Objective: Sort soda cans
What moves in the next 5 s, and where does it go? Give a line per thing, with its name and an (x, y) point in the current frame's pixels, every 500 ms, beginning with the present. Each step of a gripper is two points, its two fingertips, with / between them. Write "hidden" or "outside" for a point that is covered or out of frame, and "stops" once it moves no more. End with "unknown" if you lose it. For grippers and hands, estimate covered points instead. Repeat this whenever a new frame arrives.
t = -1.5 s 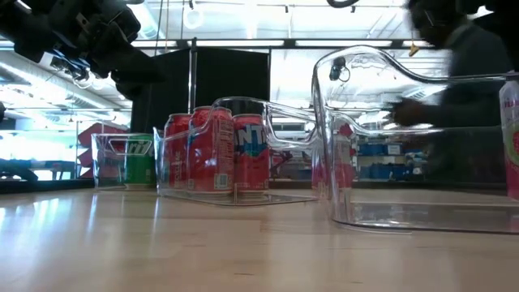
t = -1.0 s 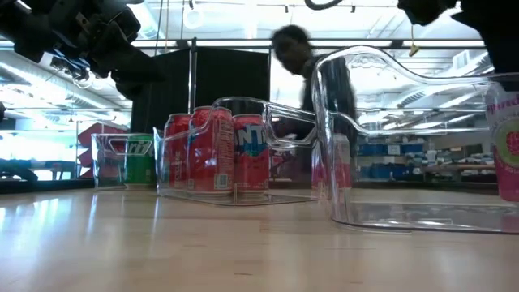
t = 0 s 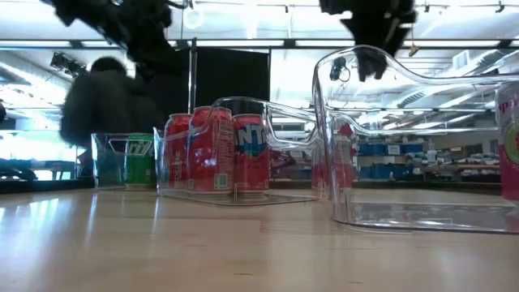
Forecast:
robot's left gripper: (188, 76)/(188, 69) (209, 105)/(212, 101) (207, 120)/(209, 117) (211, 110)/(213, 107) (212, 120)/(221, 111) (211, 132)/(222, 128) (221, 141)/(232, 135) (218, 134)/(229, 126) (215, 137)/(225, 131) (216, 139)/(226, 131) (213, 135)/(223, 128)
robot's right gripper: (366, 82)/(379, 79) (324, 92)/(330, 89) (327, 85)/(331, 85) (318, 80)/(319, 80) (311, 73)/(312, 74) stops

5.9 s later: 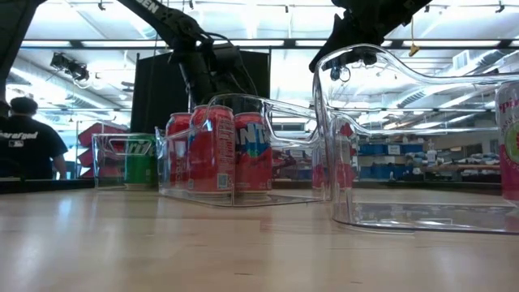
pink and white Spindrift can: hidden hidden (223, 104) (256, 77) (288, 51) (324, 41) (364, 93) (375, 131) (377, 139) (388, 141) (391, 141)
robot's left gripper: (218, 149)/(228, 146) (218, 143)/(223, 142) (219, 95)/(223, 91) (230, 50)/(225, 37) (255, 26)/(249, 3) (321, 19)/outside (354, 78)/(349, 60) (365, 117)/(363, 110) (364, 121)/(364, 113) (363, 125)/(364, 116) (357, 82)/(356, 71)
robot's right gripper: (311, 70)/(311, 70) (311, 70)/(311, 70) (311, 67)/(311, 67) (336, 20)/(336, 20) (391, 2)/(391, 2) (428, 4)/(428, 4) outside outside stops

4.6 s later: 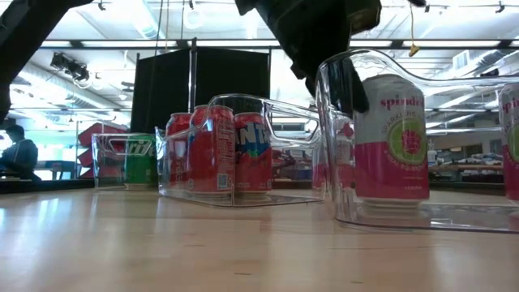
clear plastic bin: (240, 152) (240, 152) (240, 152) (240, 152) (241, 152) (246, 152) (252, 152) (252, 152) (250, 154) (245, 157) (242, 159)
red Fanta can: (251, 153) (251, 153) (251, 153) (251, 153) (253, 153) (258, 154) (262, 154) (262, 154) (260, 155) (256, 158) (255, 159)
red soda can: (184, 152) (184, 152) (184, 152) (184, 152) (186, 153) (192, 154) (198, 154) (198, 154) (201, 155) (209, 159) (213, 160)
robot's left gripper: (364, 122)/(365, 112) (353, 72)/(351, 63) (311, 18)/(311, 17) (227, 21)/(227, 21) (144, 131)/(144, 131) (177, 143)/(177, 143) (204, 107)/(204, 107) (174, 75)/(174, 75) (160, 61)/(160, 61) stops
robot's right gripper: outside outside outside outside (342, 20)/(342, 20) (340, 20)/(340, 20) outside (258, 38)/(258, 38) (241, 109)/(241, 109) (201, 117)/(201, 117) (199, 120)/(199, 120)

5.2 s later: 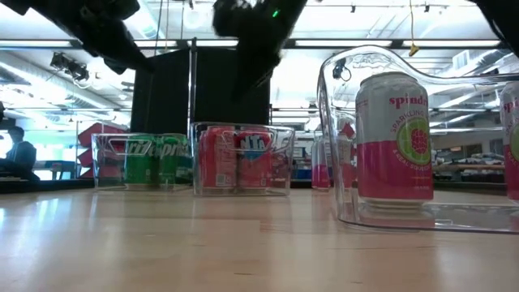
pink and white Spindrift can: (335, 162) (335, 162) (335, 162) (335, 162) (335, 162) (335, 162) (332, 162) (328, 162) (324, 162) (322, 135) (346, 70)
clear plastic bin: (242, 159) (237, 159) (227, 162) stops
robot's left gripper: (154, 69)/(154, 69) (149, 59)/(149, 59) (150, 60)/(150, 60) (150, 61)/(150, 61) (150, 60)/(150, 60) (152, 56)/(152, 56) (151, 59)/(151, 59) (150, 60)/(150, 59) (150, 60)/(150, 60) (150, 60)/(150, 60) (155, 55)/(155, 55)
robot's right gripper: (228, 106)/(228, 106) (228, 142)/(228, 142) (200, 141)/(200, 141) (268, 88)/(269, 88) (316, 90)/(316, 90) (317, 96)/(323, 98) (313, 128)/(340, 131) (306, 138)/(329, 140) (306, 131)/(329, 135) (308, 154)/(326, 156) (324, 62)/(340, 76)

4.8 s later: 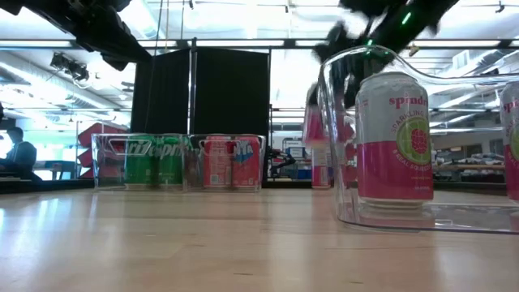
pink and white Spindrift can: (394, 140) (394, 140) (394, 140) (394, 140) (405, 140) (424, 139) (429, 138) (434, 138) (435, 138) stops
pink and white Spindrift can: (321, 115) (384, 3) (517, 0) hidden hidden hidden hidden hidden hidden hidden hidden
clear plastic bin: (438, 143) (438, 143) (438, 143) (438, 143) (447, 140) (462, 136) (466, 135) (470, 134) (471, 134) stops
robot's right gripper: (309, 110)/(327, 116) outside/(374, 12) outside outside outside outside outside outside outside outside outside

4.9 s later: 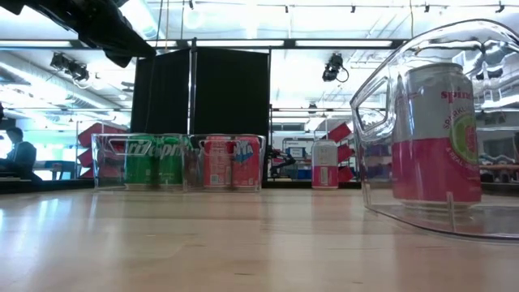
pink and white Spindrift can: (325, 165) (325, 165) (325, 165) (325, 165) (325, 165) (325, 165) (315, 147) (355, 107) (408, 62) (461, 18) (477, 93)
robot's left gripper: (155, 54)/(155, 54) (161, 48)/(161, 48) (167, 49)/(167, 49) (166, 53)/(166, 53) (165, 56)/(165, 56) stops
robot's right gripper: outside (380, 38)/(380, 38) (320, 91)/(320, 91) (324, 120)/(329, 121) (305, 136)/(329, 137) (308, 150)/(333, 148) (308, 150)/(326, 150) (303, 49)/(317, 61) outside outside/(441, 7) (460, 50)/(461, 70)

